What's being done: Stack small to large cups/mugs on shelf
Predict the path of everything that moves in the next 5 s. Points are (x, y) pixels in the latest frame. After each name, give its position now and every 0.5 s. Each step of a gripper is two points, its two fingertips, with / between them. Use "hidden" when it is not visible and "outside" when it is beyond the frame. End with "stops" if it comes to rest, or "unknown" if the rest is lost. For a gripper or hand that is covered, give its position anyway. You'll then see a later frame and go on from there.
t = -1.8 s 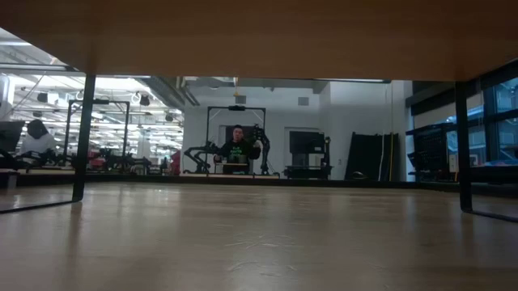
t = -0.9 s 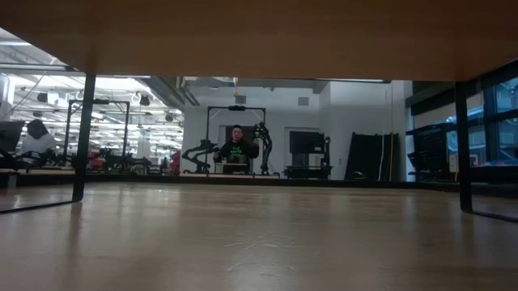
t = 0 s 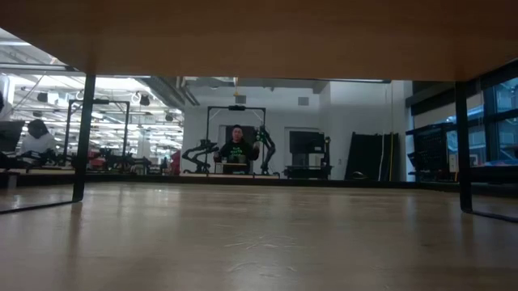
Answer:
left gripper: outside outside outside outside (119, 39)/(136, 27) (147, 57)/(165, 45) (149, 63)/(168, 52) stops

